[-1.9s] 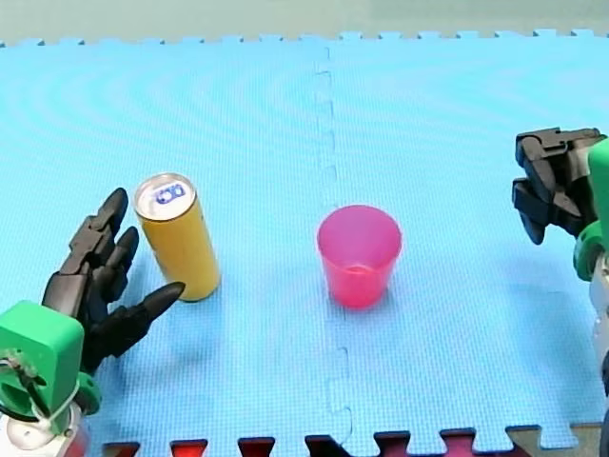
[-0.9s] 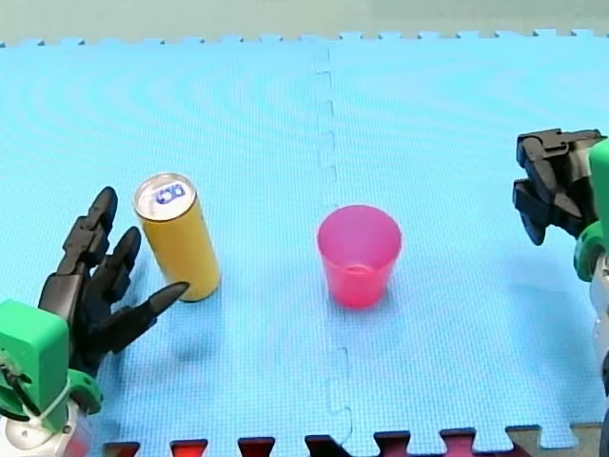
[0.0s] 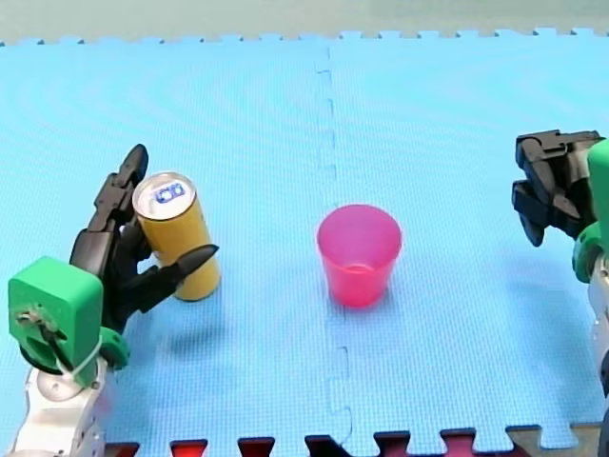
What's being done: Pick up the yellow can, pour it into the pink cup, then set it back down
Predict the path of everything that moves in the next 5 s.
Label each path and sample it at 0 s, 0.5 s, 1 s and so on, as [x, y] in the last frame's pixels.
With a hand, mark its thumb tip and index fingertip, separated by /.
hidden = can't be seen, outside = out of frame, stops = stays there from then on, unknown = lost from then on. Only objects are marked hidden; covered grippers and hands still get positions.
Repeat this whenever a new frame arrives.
yellow can: [178, 237] [186, 234] [204, 231] [205, 228] [201, 230] [205, 200] [217, 166] [211, 146] [204, 131] [227, 110] [270, 106]
left hand: [217, 248]/[142, 146] [229, 229]/[158, 125] [237, 223]/[188, 125] [235, 215]/[206, 146] [229, 215]/[198, 147] [222, 186]/[193, 114] [237, 155]/[207, 76] [245, 145]/[211, 62] [249, 141]/[215, 53] [278, 134]/[255, 35] [318, 144]/[311, 39]
right hand: [554, 199]/[548, 201] [553, 200]/[547, 202] [557, 197]/[552, 199] [561, 198]/[556, 200] [557, 200]/[551, 202] [551, 201]/[545, 203] [548, 202]/[543, 204] [542, 204]/[536, 207] [535, 205]/[529, 208] [530, 203]/[524, 206] [526, 202]/[520, 205]

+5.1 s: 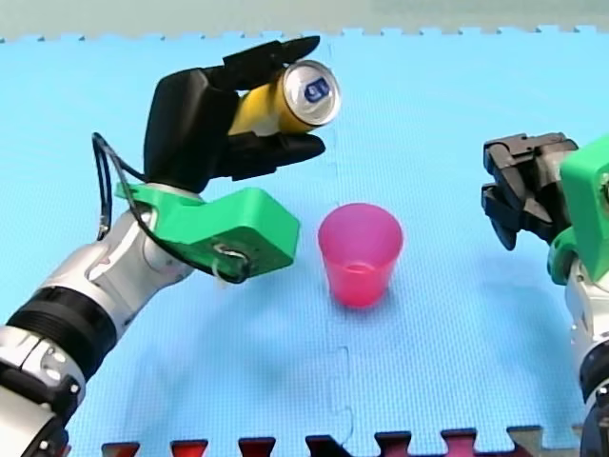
yellow can: [276, 106] [299, 137] [296, 143] [296, 142] [296, 143] [289, 137] [286, 131] [281, 128] [257, 130] [215, 150] [163, 205]
left hand: [324, 146]/[319, 39] [331, 181]/[351, 85] [325, 187]/[352, 93] [326, 188]/[351, 92] [326, 189]/[352, 94] [317, 187]/[349, 97] [315, 183]/[349, 98] [314, 177]/[343, 90] [300, 174]/[306, 81] [270, 176]/[239, 77] [217, 217]/[170, 131]
right hand: [525, 202]/[520, 205] [522, 205]/[516, 207] [521, 204]/[515, 207] [523, 205]/[517, 208] [525, 205]/[519, 208] [526, 202]/[520, 205] [526, 201]/[520, 204] [527, 202]/[521, 205] [533, 203]/[527, 206] [534, 208]/[529, 211] [536, 208]/[531, 211]

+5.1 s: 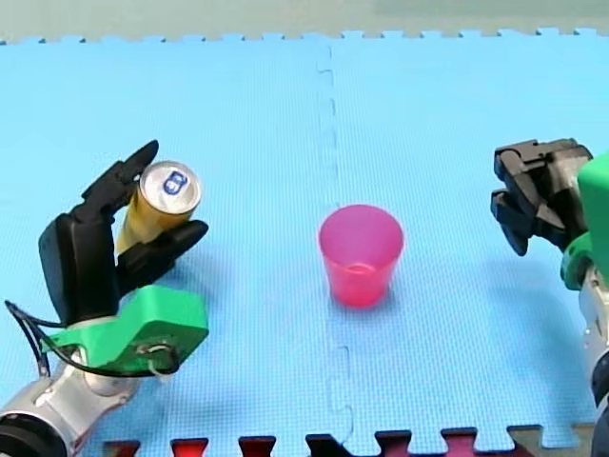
yellow can: [152, 216] [147, 225] [141, 234] [150, 240] [151, 222] [169, 220] [181, 231] stops
left hand: [207, 226]/[156, 142] [192, 229]/[136, 151] [178, 232]/[115, 160] [171, 230]/[110, 166] [165, 213]/[105, 149] [189, 213]/[130, 145] [211, 228]/[154, 153] [219, 234]/[166, 160] [217, 233]/[161, 165] [218, 246]/[151, 188] [211, 249]/[143, 167]
right hand: [537, 208]/[531, 211] [539, 209]/[534, 212] [542, 209]/[536, 213] [543, 209]/[538, 212] [542, 201]/[537, 205] [542, 200]/[537, 204] [543, 201]/[537, 205] [544, 202]/[539, 206] [549, 204]/[543, 207] stops

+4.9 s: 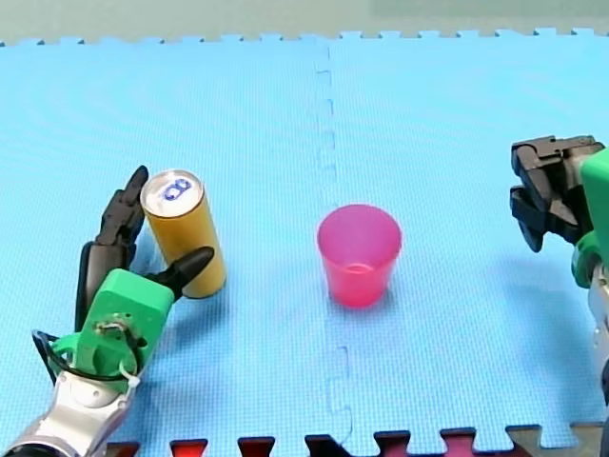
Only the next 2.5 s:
left hand: [212, 249]/[144, 168] [207, 248]/[140, 163] [210, 249]/[147, 162] [203, 270]/[146, 185] [189, 276]/[138, 193] [180, 271]/[127, 190]
right hand: [552, 203]/[546, 207] [543, 202]/[538, 206] [527, 193]/[521, 196] [520, 189]/[513, 191] stops

